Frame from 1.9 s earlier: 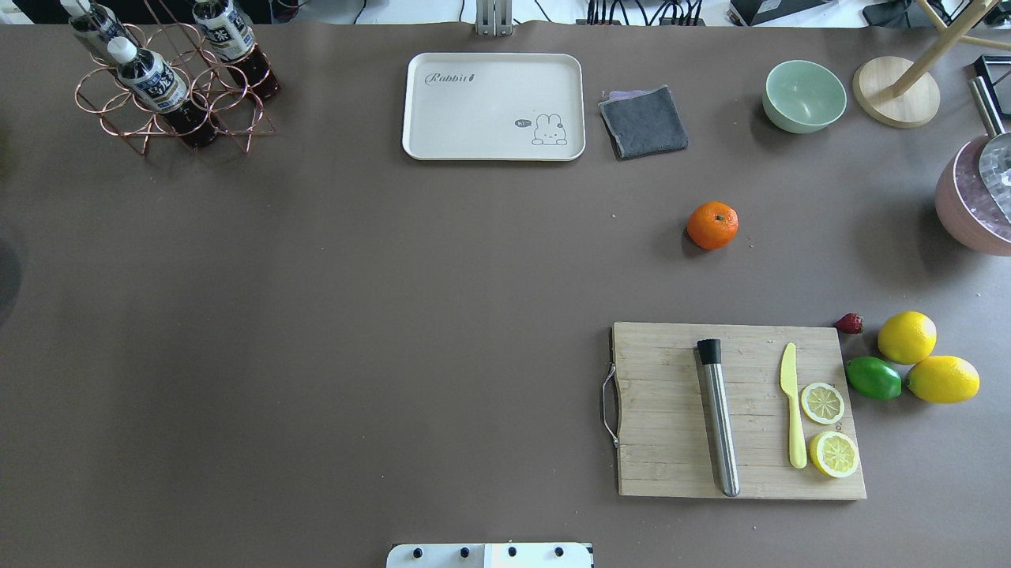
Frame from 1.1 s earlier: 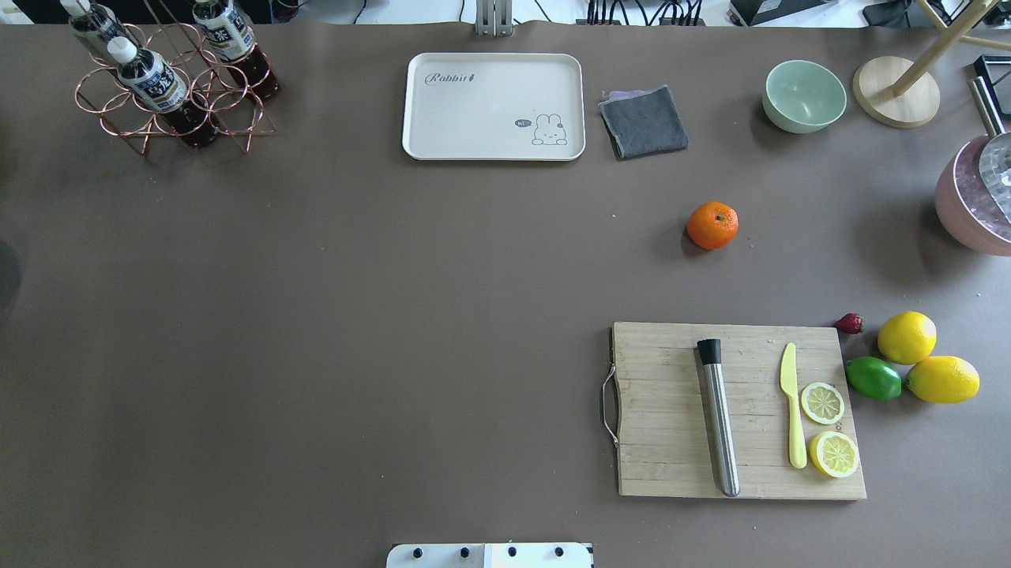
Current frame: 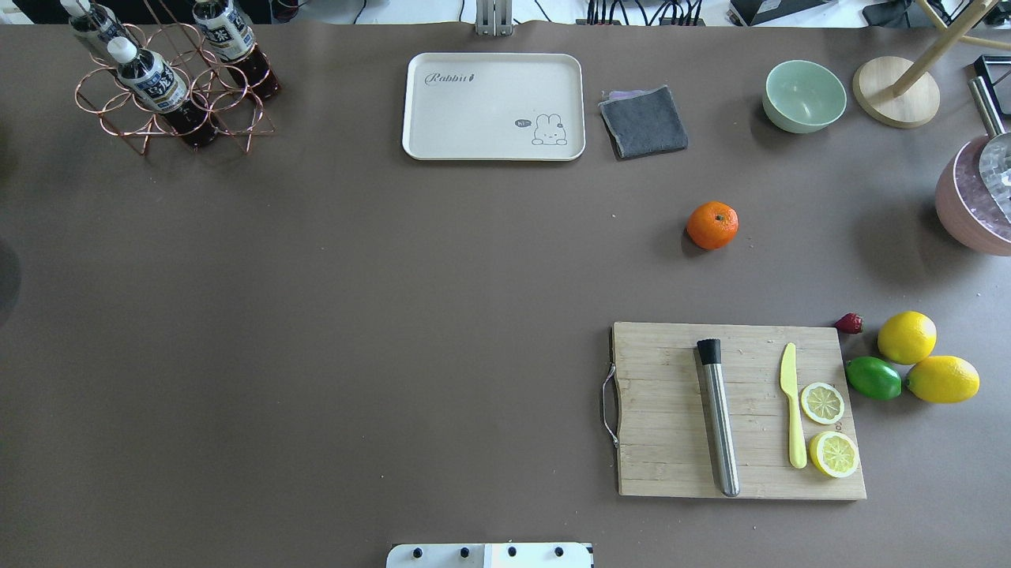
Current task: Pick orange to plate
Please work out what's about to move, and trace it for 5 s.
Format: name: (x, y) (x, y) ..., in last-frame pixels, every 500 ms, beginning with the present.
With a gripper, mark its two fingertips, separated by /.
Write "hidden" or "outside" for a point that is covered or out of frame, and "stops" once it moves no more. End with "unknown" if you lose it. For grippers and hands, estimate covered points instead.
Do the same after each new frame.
orange: (712, 226) (712, 226) (712, 226) (712, 226) (712, 226) (712, 226) (712, 226) (710, 227) (700, 216) (588, 233) (503, 277)
blue plate: hidden hidden (0, 263) (24, 236) (101, 193) (257, 204) (388, 243) (460, 286) (492, 308) stops
robot's left gripper: outside outside outside outside (35, 188)/(37, 188) (214, 218)/(217, 217) (366, 281)/(369, 280) (412, 318)/(414, 317) (406, 326)/(427, 320) (365, 295)/(418, 277) (291, 243)/(344, 229)
robot's right gripper: outside outside outside (1009, 204)/outside (913, 181)/(968, 176) (765, 185)/(822, 179) (695, 205)/(747, 200) (684, 228)/(733, 220) (680, 225)/(723, 218) (563, 217)/(609, 218) (461, 293)/(509, 294)

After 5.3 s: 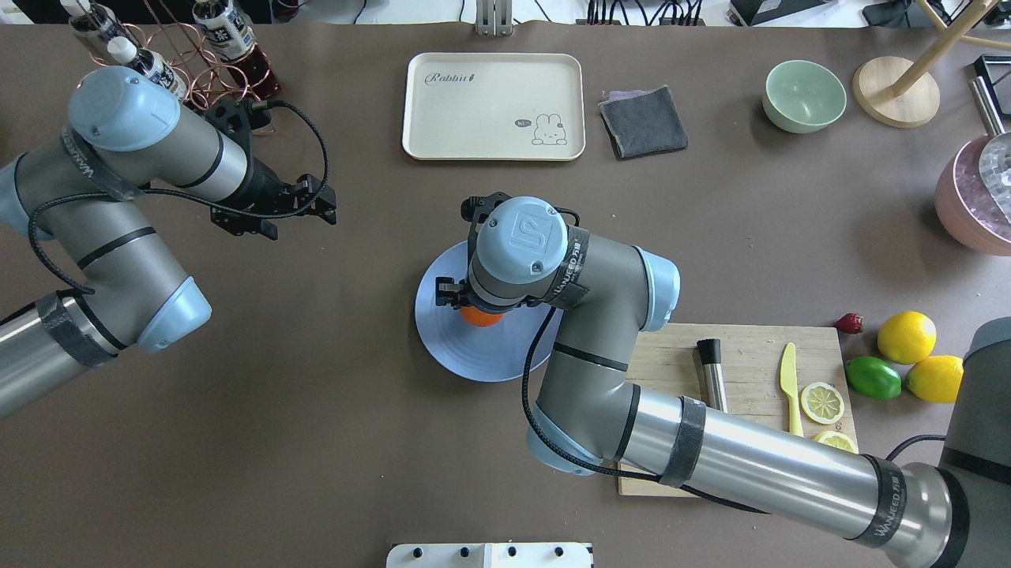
robot's left gripper: (278, 236)/(331, 223) (276, 236)/(329, 222) (251, 212)/(305, 197) (95, 141)/(154, 136) outside outside outside outside outside outside outside
robot's right gripper: (460, 304)/(507, 304) (466, 304)/(521, 304) (497, 266)/(556, 267) (722, 169)/(781, 162) (996, 158)/outside outside outside outside outside outside outside

